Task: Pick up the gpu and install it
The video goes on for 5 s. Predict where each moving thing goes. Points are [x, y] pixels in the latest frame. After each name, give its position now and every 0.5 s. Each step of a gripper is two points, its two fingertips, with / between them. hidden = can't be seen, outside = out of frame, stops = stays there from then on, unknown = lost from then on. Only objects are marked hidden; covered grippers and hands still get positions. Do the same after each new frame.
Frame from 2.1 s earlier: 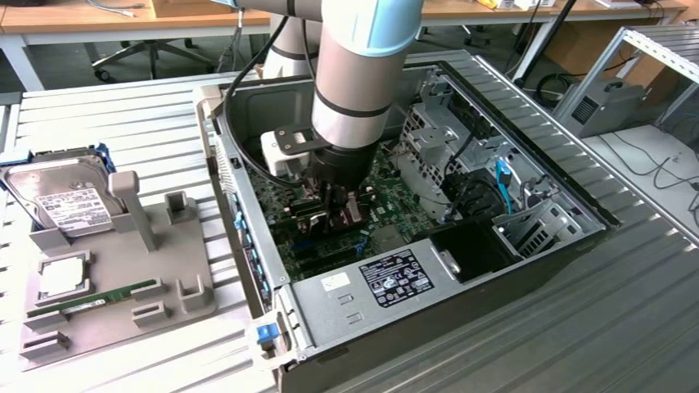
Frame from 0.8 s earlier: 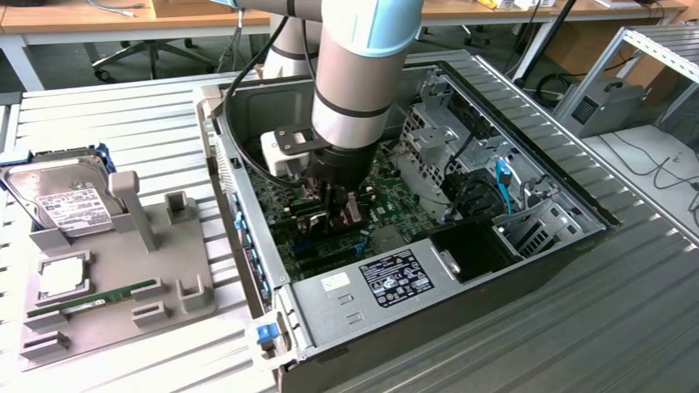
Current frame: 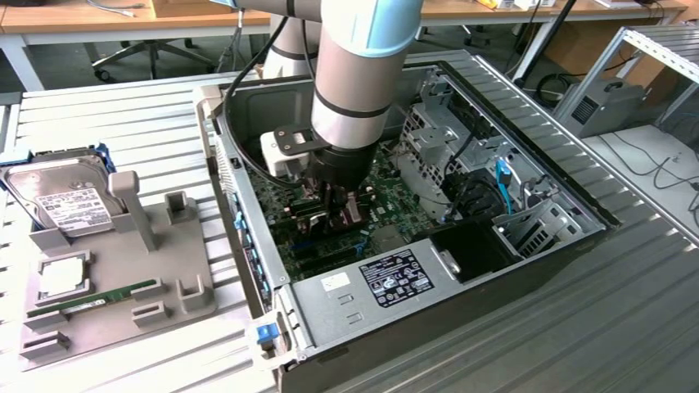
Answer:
black robot gripper: [330, 227]/[328, 217] [330, 227]/[328, 217] [330, 227]/[328, 217] [330, 227]/[328, 217] [330, 228]/[327, 216] [331, 232]/[325, 212] [331, 229]/[325, 206] [332, 220]/[325, 197] [333, 212]/[325, 189] [334, 207]/[325, 184] [334, 202]/[325, 179]

